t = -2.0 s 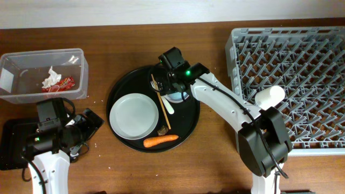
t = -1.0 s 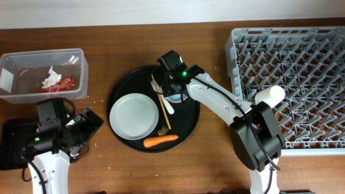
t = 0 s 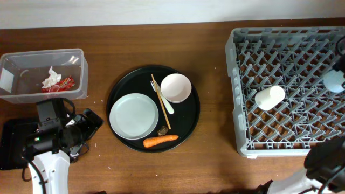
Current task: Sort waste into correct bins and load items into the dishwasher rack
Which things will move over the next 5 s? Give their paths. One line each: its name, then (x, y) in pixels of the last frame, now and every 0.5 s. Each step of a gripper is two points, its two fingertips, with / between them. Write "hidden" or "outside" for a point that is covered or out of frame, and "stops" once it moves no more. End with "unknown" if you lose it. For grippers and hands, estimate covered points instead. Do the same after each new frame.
light blue cup: (335, 81) (318, 91) stops
robot's right gripper: (341, 67)/outside (304, 61)/(321, 78) (155, 108)/(182, 100) (144, 130)/(168, 119) (149, 128)/(173, 118) (149, 128)/(173, 118) (141, 115)/(164, 103) (159, 95)/(179, 87) (163, 100)/(178, 93) (162, 102)/(175, 95) (165, 102)/(174, 96)

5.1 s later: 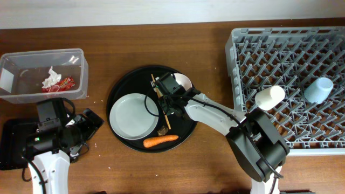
pink bowl: (177, 87) (182, 90) (255, 101) (291, 97) (296, 96) (303, 109) (309, 112) (316, 131) stops
robot's right gripper: (166, 101)/(173, 97) (169, 98)/(170, 97) (204, 87)/(204, 87) (303, 83)/(303, 84) (303, 82)/(303, 82) (313, 99)/(313, 100) (327, 92)/(329, 115) (312, 84)/(323, 104) (235, 93)/(261, 98) (156, 101)/(180, 95) (164, 99)/(185, 94)

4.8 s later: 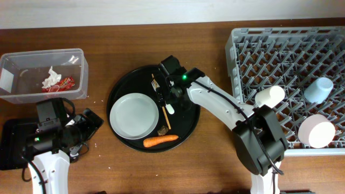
wooden chopstick: (161, 101) (161, 101) (161, 101) (161, 101) (161, 101) (161, 101) (162, 101) (213, 73) (252, 51) hidden hidden
robot's right gripper: (162, 98)/(185, 92) (160, 100)/(175, 95) (158, 105)/(169, 101) (159, 106)/(169, 102) (157, 109)/(164, 106) (159, 108)/(164, 106) (163, 106)/(164, 106) (177, 89)/(177, 88) (245, 66)/(245, 66) (196, 69)/(214, 65) (157, 102)/(172, 93)

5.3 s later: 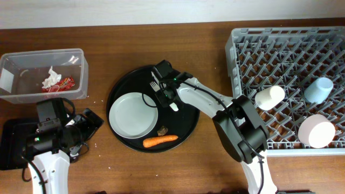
white plastic fork: (164, 96) (172, 91) (204, 67) hidden (242, 84) stops
pale grey plate: (133, 115) (133, 115) (133, 115) (133, 115) (133, 115) (133, 116) (214, 73) (276, 43) (266, 51) (263, 54) hidden
robot's right gripper: (163, 98)/(170, 94) (167, 97)/(168, 96) (248, 62)/(249, 62) (229, 72)/(245, 73) (149, 107)/(162, 102) (153, 109)/(155, 108) (213, 55)/(214, 55) (309, 43)/(309, 43) (284, 42)/(290, 41) (165, 78)/(191, 71) (201, 57)/(226, 58)

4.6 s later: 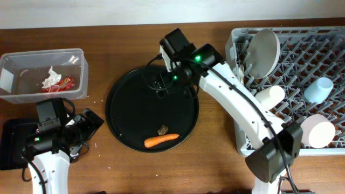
brown food scrap: (163, 130) (163, 130) (163, 130) (162, 132) (158, 135) (155, 136) (152, 135) hidden (30, 144) hidden (32, 144)
orange carrot: (161, 140) (161, 140) (161, 140) (160, 142) (156, 144) (154, 144) stops
robot's left gripper: (82, 142)/(100, 119) (82, 142)/(100, 119) (134, 134)/(157, 127) (149, 124)/(171, 123) (145, 134)/(163, 134) (147, 137)/(163, 137) (150, 135)/(158, 135) (57, 101)/(62, 96) (29, 151)/(37, 138) (60, 108)/(70, 97) (136, 125)/(150, 117)
robot's right gripper: (156, 89)/(181, 80) (201, 57)/(226, 58) stops

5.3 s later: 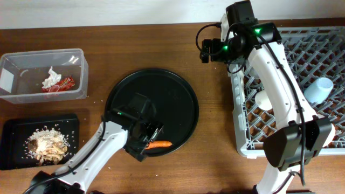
brown food scrap: (32, 144) (32, 144) (32, 144) (32, 144) hidden hidden (10, 160) stops
orange carrot: (154, 144) (154, 142) (151, 138) (146, 140) (57, 131) (51, 131) stops
robot's left gripper: (147, 156)/(162, 133) (152, 149)/(160, 130) (150, 143)/(155, 131) (146, 142)/(149, 136) (60, 137)/(59, 129) (46, 134)/(49, 120) (102, 159)/(119, 135) (112, 126)/(138, 134) (95, 121)/(125, 125) stops
robot's right gripper: (201, 56)/(225, 57) (201, 56)/(225, 57) (200, 56)/(225, 57) (201, 56)/(225, 57) (201, 56)/(225, 57) (201, 56)/(225, 57) (201, 56)/(225, 57) (200, 56)/(225, 57) (201, 56)/(225, 57) (201, 55)/(226, 57) (255, 88)/(286, 89)

